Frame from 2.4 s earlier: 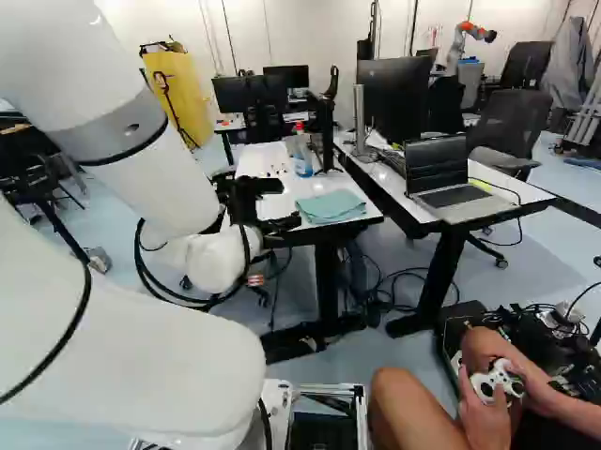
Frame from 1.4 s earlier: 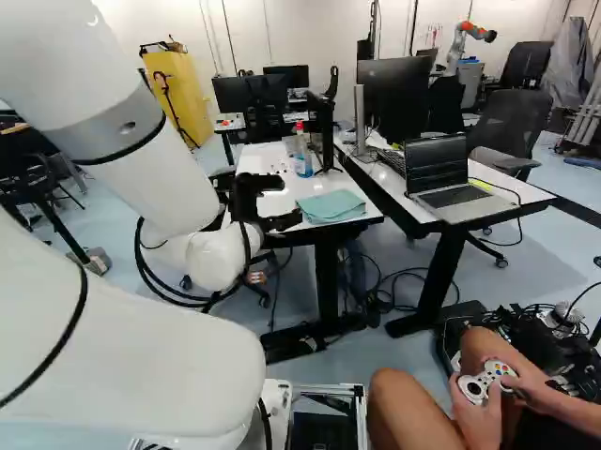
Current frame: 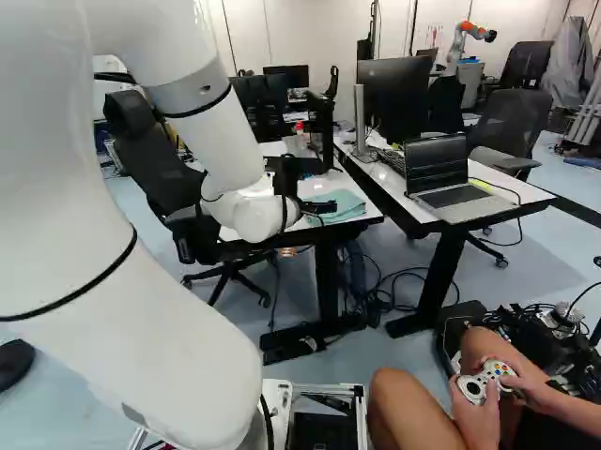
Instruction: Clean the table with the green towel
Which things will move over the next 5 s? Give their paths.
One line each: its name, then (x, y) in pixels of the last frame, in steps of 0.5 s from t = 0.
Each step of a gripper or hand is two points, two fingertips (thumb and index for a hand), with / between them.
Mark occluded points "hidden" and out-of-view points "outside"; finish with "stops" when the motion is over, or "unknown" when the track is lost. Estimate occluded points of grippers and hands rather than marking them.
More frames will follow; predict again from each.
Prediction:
robot's right gripper: (296, 202)/(334, 206) (307, 196)/(344, 200) (315, 191)/(351, 195) (319, 190)/(354, 195) (320, 194)/(353, 198) (319, 197)/(353, 202) (319, 200)/(352, 204) (319, 201)/(352, 205) (329, 203)/(343, 205) (334, 203)/(338, 204) (334, 195)/(338, 196)

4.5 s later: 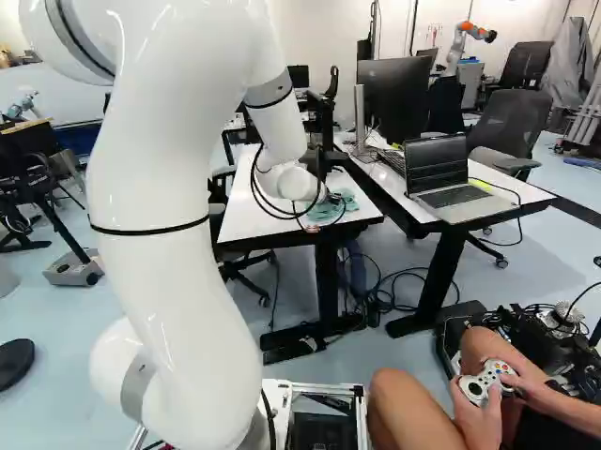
green towel: (331, 205) (330, 203) (327, 199) (320, 197) (314, 194) (305, 191) (297, 190) (291, 188) (286, 185) (280, 183) (275, 181)
robot's right gripper: (334, 203)/(338, 204) (334, 195)/(338, 196) (330, 189)/(334, 190) (322, 186)/(326, 186) (315, 182)/(318, 183) (307, 179)/(311, 179) (299, 180)/(303, 180) (293, 177)/(297, 177) (288, 173)/(292, 173) (281, 171)/(285, 171) (276, 170)/(280, 170)

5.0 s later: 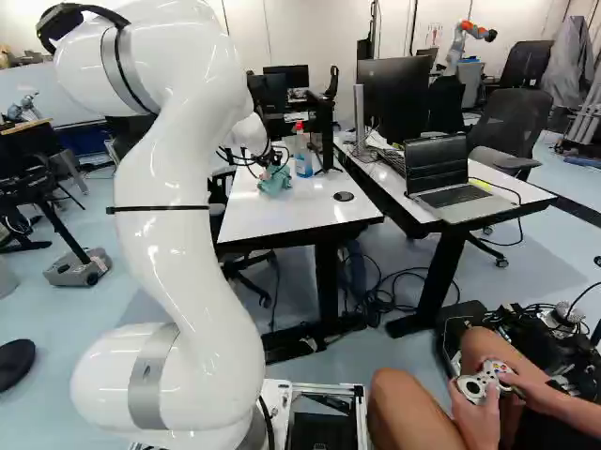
green towel: (275, 181) (275, 182) (275, 185) (274, 186) (274, 187) (274, 187) (274, 187) (274, 188) (270, 188) (258, 188) (253, 192)
robot's right gripper: (276, 170)/(280, 170) (277, 171)/(280, 171) (277, 175)/(281, 175) (277, 179)/(281, 179) (278, 180)/(281, 180) (278, 184)/(281, 183) (278, 186)/(281, 185) (278, 185)/(281, 185) (271, 184)/(275, 184) (260, 185)/(264, 185) (254, 190)/(257, 189)

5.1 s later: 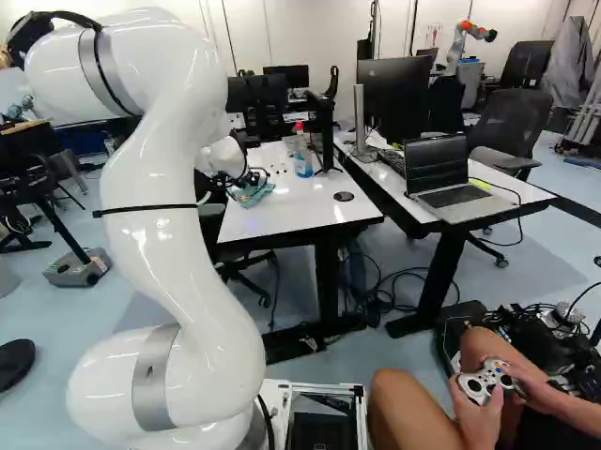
green towel: (252, 192) (259, 193) (269, 191) (266, 189) (263, 186) (254, 188) (250, 191) (254, 194) (264, 193) stops
hand on the left: (498, 385)/(454, 374) (498, 383)/(454, 375) (485, 381)/(454, 375) (487, 384)/(454, 375) (489, 387)/(454, 375) (494, 391)/(455, 373) (499, 389)/(455, 373) (498, 385)/(455, 374) (496, 384)/(454, 375) (493, 388)/(454, 375) (494, 389)/(455, 373)
robot's right gripper: (254, 191)/(257, 190) (264, 191)/(268, 191) (274, 189)/(277, 189) (274, 184)/(277, 184) (265, 183)/(268, 182) (255, 185)/(258, 184) (252, 190)/(255, 189) (260, 191)/(264, 191) (269, 190)/(272, 190) (268, 187)/(272, 187) (265, 185)/(269, 185)

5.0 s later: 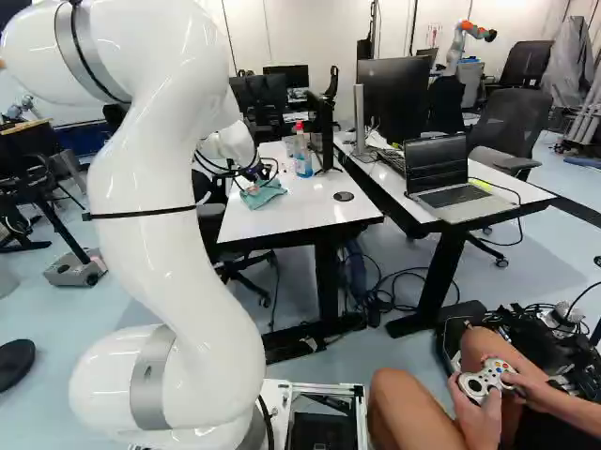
green towel: (262, 193) (256, 194) (249, 196) (242, 196) (240, 195) (245, 195) (258, 196) (272, 195) (286, 194) (300, 192) (313, 191)
robot's right gripper: (265, 185)/(269, 185) (259, 185)/(263, 184) (251, 187)/(255, 186) (242, 187)/(247, 187) (242, 187)/(246, 186) (247, 187)/(251, 187) (261, 187)/(265, 186) (274, 186)/(278, 186) (288, 186)/(293, 186) (303, 184)/(307, 184) (317, 182)/(321, 182)

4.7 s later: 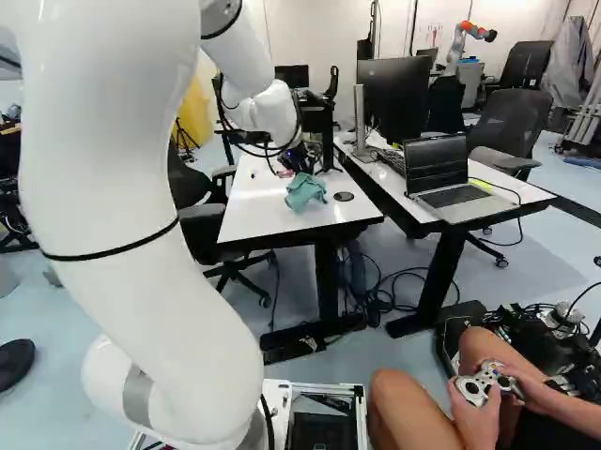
green towel: (305, 191) (318, 191) (331, 191) (341, 192) (339, 201) stops
hand on the left: (495, 383)/(453, 378) (496, 384)/(453, 377) (496, 385)/(454, 376) (494, 385)/(454, 375) (482, 381)/(454, 377) (481, 381)/(455, 376) (470, 381)/(457, 374) (467, 380)/(457, 374) stops
hand on the right: (499, 368)/(480, 362) (505, 367)/(482, 361) (511, 366)/(483, 360) (514, 365)/(484, 359) (507, 365)/(482, 361) (505, 364)/(482, 360) (500, 362)/(479, 362) (498, 364)/(479, 362) stops
robot's right gripper: (309, 183)/(313, 183) (323, 182)/(327, 182) (337, 181)/(341, 182) (345, 181)/(349, 182) (336, 179)/(357, 182) (328, 176)/(365, 180) (328, 176)/(364, 181) (323, 178)/(359, 182) (314, 181)/(350, 185) (301, 187)/(338, 190) (284, 196)/(322, 198)

